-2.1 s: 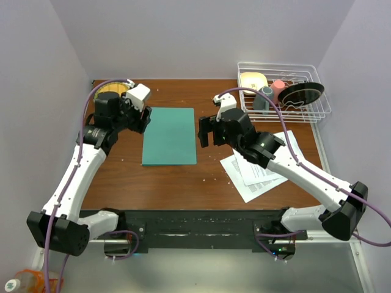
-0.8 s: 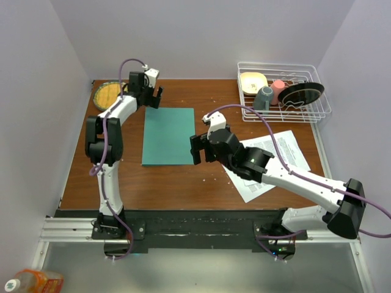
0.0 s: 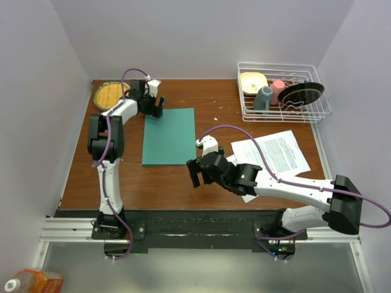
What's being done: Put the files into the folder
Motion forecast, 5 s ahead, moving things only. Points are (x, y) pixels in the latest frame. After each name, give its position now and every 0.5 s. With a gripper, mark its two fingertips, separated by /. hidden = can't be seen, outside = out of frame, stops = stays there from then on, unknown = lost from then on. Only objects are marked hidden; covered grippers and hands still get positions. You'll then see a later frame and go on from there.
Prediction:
teal folder: (169, 137) (172, 144) (175, 152) (176, 153) (175, 150) (174, 144) (176, 141) (176, 144) (176, 145) (174, 144) (171, 143)
robot's left gripper: (147, 109)/(162, 114) (146, 117)/(161, 122) (143, 128)/(156, 131) (141, 122)/(156, 127) (143, 115)/(157, 121) (138, 124)/(152, 129) (143, 129)/(156, 135) (142, 137)/(155, 142) (141, 138)/(154, 142) (141, 138)/(153, 143) (144, 140)/(155, 144)
robot's right gripper: (191, 174)/(211, 165) (183, 184)/(200, 175) (174, 190)/(190, 180) (175, 199)/(189, 189) (174, 182)/(188, 176) (182, 167)/(198, 164) (191, 155)/(206, 155) (196, 165)/(209, 168) (187, 164)/(197, 168) (188, 162)/(193, 165) (188, 164)/(188, 164)

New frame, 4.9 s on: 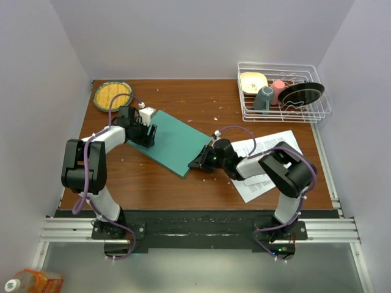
teal folder: (171, 143) (169, 141) (172, 134) (173, 141) (159, 149) (154, 156) (154, 159) (154, 161) (154, 162) (155, 161) (165, 157)
robot's left gripper: (143, 139)/(154, 144) (144, 138)/(156, 143) (127, 77)/(148, 84) (118, 77)/(140, 82) (114, 75)/(136, 79) (109, 77)/(132, 81) (106, 109)/(127, 112) (107, 121)/(127, 124) (107, 118)/(127, 122) stops
robot's right gripper: (188, 164)/(190, 165) (189, 158)/(189, 158) (201, 142)/(201, 142) (187, 162)/(187, 162) (170, 182)/(171, 179) (162, 193)/(167, 176) (165, 155)/(180, 142) (157, 144)/(171, 133) (154, 149)/(168, 140) (158, 156)/(165, 152) (172, 152)/(172, 152)

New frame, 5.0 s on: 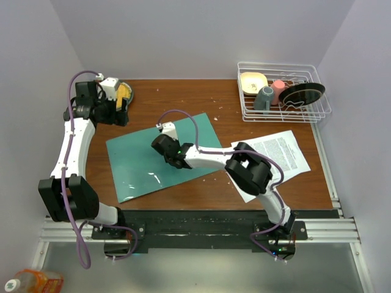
teal folder: (164, 157) (176, 161) stops
robot's left gripper: (108, 116)/(128, 120) (109, 116)/(129, 119) (123, 113)/(141, 118) (193, 118)/(205, 129) (222, 124)/(232, 137) (231, 131)/(240, 145) (227, 132)/(236, 146) (228, 133)/(238, 147) (232, 127)/(242, 141) (232, 130)/(242, 144) (229, 130)/(239, 144)
robot's right gripper: (172, 152)/(172, 152) (177, 160)/(183, 159) (195, 145)/(212, 147) (236, 160)/(249, 170) (245, 171)/(256, 183) (247, 179)/(257, 191) (246, 173)/(254, 185) (246, 176)/(255, 187) (246, 176)/(255, 186) (245, 176)/(254, 187) (243, 173)/(252, 183)

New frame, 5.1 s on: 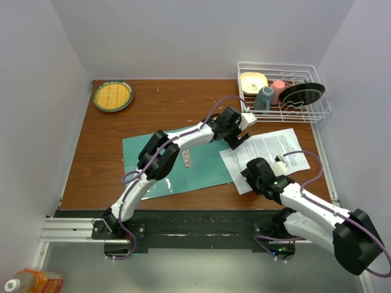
printed sheet with paragraphs: (270, 154) (267, 151) (265, 149) (265, 149) (266, 148) (259, 137) (226, 127) (184, 146) (178, 145) (185, 142) (183, 148)
robot's left gripper: (229, 130)/(239, 144) (225, 131)/(235, 146) (224, 132)/(234, 147) (223, 132)/(233, 147) (222, 132)/(232, 147) (206, 111)/(219, 126) (114, 133)/(133, 139) (115, 144)/(133, 152) (111, 151)/(128, 159) (115, 144)/(131, 153) (131, 146)/(146, 155)
robot's right gripper: (243, 172)/(251, 182) (244, 168)/(251, 178) (247, 166)/(253, 175) (246, 172)/(251, 179) (249, 178)/(249, 178) (249, 151)/(249, 151) (188, 110)/(188, 110) (188, 161)/(188, 161) (200, 169)/(200, 169) (193, 164)/(193, 164) (189, 171)/(189, 171)

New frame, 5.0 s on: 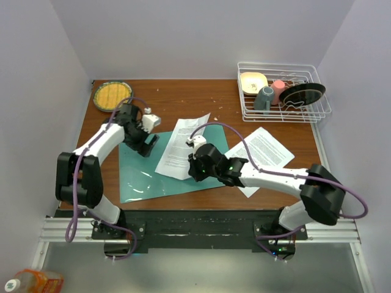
printed sheet with paragraphs: (183, 148) (174, 159) (166, 168) (167, 167) (166, 167) (165, 167) (165, 167) (169, 159) (169, 146) (183, 140) (181, 146)
robot's left gripper: (135, 145)/(149, 155) (146, 151)/(158, 163) (143, 150)/(155, 163) (137, 150)/(150, 164) (136, 160)/(148, 173) (137, 160)/(148, 173) (137, 160)/(148, 173) (133, 135)/(147, 148) (119, 149)/(135, 159) (120, 156)/(135, 166) (121, 159)/(135, 168)
robot's right gripper: (189, 173)/(189, 173) (194, 182)/(194, 182) (193, 184)/(195, 183) (194, 182)/(195, 181) (190, 182)/(198, 179) (189, 158)/(197, 158) (182, 161)/(184, 161) (185, 155)/(185, 155) (185, 149)/(185, 149) (193, 144)/(193, 144) (190, 150)/(190, 150)

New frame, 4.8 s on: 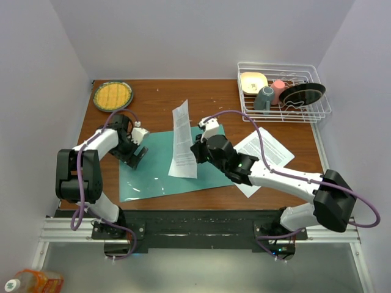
teal folder: (173, 163) (173, 163) (173, 163) (173, 163) (173, 163) (173, 163) (173, 163) (175, 163) (177, 163) (181, 163) (183, 163)
printed sheet with paragraphs: (184, 143) (175, 154) (174, 155) (166, 160) (163, 157) (160, 152) (164, 154) (160, 162) (154, 162) (159, 161) (161, 161)
robot's left gripper: (120, 158)/(135, 168) (121, 158)/(135, 168) (122, 158)/(136, 168) (109, 153)/(124, 165) (96, 163)/(110, 177) (99, 162)/(113, 174) (106, 160)/(119, 172) (108, 159)/(121, 171) (109, 159)/(122, 170) (116, 158)/(130, 166) (117, 158)/(130, 167)
robot's right gripper: (191, 147)/(191, 147) (186, 157)/(186, 157) (185, 157)/(185, 157) (179, 162)/(179, 162) (179, 158)/(179, 158) (179, 151)/(179, 151) (180, 155)/(180, 155) (178, 164)/(178, 164) (171, 161)/(171, 161) (173, 161)/(173, 161) (181, 161)/(181, 161)

